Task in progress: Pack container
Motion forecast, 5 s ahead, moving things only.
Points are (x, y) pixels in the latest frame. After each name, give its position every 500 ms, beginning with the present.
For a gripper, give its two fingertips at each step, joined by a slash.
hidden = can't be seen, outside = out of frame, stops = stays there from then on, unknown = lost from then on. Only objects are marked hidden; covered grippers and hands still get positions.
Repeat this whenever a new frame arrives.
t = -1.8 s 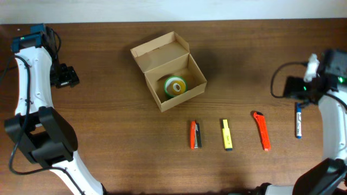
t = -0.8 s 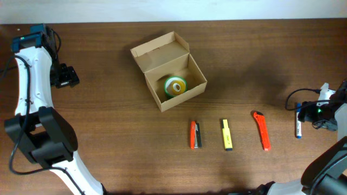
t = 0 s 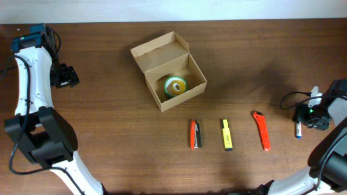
blue and white marker: (298, 121) (298, 121) (298, 121) (297, 120) (296, 119) (296, 97) (294, 61) (276, 42) (234, 50) (192, 58) (179, 65)
robot's right gripper: (293, 119)/(308, 123) (289, 118)/(303, 122) (285, 125)/(301, 129) (288, 125)/(300, 128) (293, 127)/(296, 128) (290, 123)/(291, 123) (306, 92)/(306, 92) (263, 41)/(263, 41) (214, 64)/(214, 64) (193, 68)/(193, 68) (186, 69)/(186, 69)

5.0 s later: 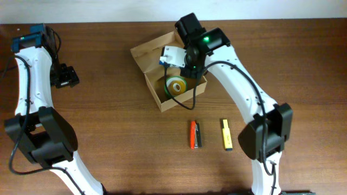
blue and white marker: (179, 65) (178, 77) (177, 85) stops
robot's right gripper: (186, 69)/(186, 69) (187, 82)/(187, 82) (182, 87)/(182, 86) (182, 91)/(183, 83) (180, 84)/(185, 67) (189, 46)/(208, 32) (253, 71)/(277, 72) (257, 116)/(279, 119) (259, 122)/(278, 121) (257, 121)/(275, 120) (254, 134)/(271, 134)

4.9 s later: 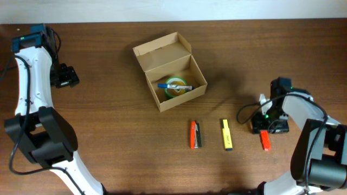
orange utility knife: (262, 131) (262, 129) (263, 127) (272, 105) (291, 53) (242, 57) (198, 67) (182, 74) (181, 82) (181, 88) (180, 89)
robot's right gripper: (254, 133)/(272, 133) (260, 132)/(263, 132) (262, 130)/(264, 130) (268, 115)/(271, 115) (292, 50)/(295, 50) (234, 54)/(237, 53) (191, 68)/(191, 66) (180, 71)/(181, 68) (181, 82)/(181, 80) (181, 90)/(181, 88) (177, 91)/(178, 78)

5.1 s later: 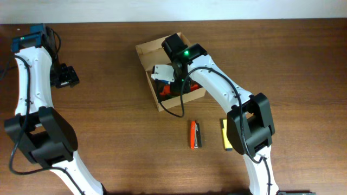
yellow highlighter: (227, 135) (227, 135) (227, 135) (227, 135) (227, 135) (227, 135) (227, 134) (228, 132) (230, 99) (230, 54) (207, 62)
robot's right gripper: (176, 90)/(178, 76) (170, 75)/(182, 53) (213, 46)/(223, 41) (254, 100)/(258, 100) (237, 134)/(242, 135) (221, 137)/(233, 137) (223, 139)/(233, 140) (228, 139)/(229, 139) (226, 110)/(227, 110) (232, 56)/(234, 56) (211, 63)/(212, 62)

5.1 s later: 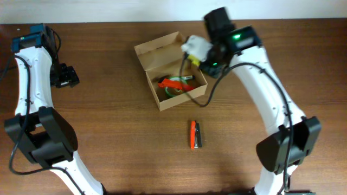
yellow highlighter: (202, 66) (183, 77) hidden hidden hidden (176, 75) stops
robot's right gripper: (200, 66)/(201, 64) (180, 79)/(180, 77) (180, 74)/(180, 73) (181, 77)/(181, 76) (181, 86)/(184, 63) (174, 57)/(189, 32) (217, 65)/(227, 63) (216, 121)/(228, 124) (190, 131)/(205, 131) (189, 139)/(204, 140) (190, 141)/(204, 142)

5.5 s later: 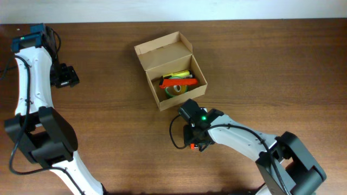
orange utility knife: (178, 82) (178, 82) (178, 82) (178, 82) (178, 82) (178, 82) (178, 82) (178, 83) (178, 82) (177, 87) (176, 92)
orange and black stapler: (196, 135) (196, 133) (204, 119) (201, 97) (198, 75) (196, 61) hidden hidden hidden hidden (178, 83)
robot's right gripper: (188, 139)/(202, 139) (192, 136)/(197, 136) (202, 120)/(206, 120) (213, 71)/(217, 70) (214, 48)/(218, 45) (180, 70)/(181, 67) (176, 77)/(176, 73) (178, 78)/(178, 75) (183, 75)/(184, 69) (180, 83)/(184, 60) (172, 69)/(185, 46)

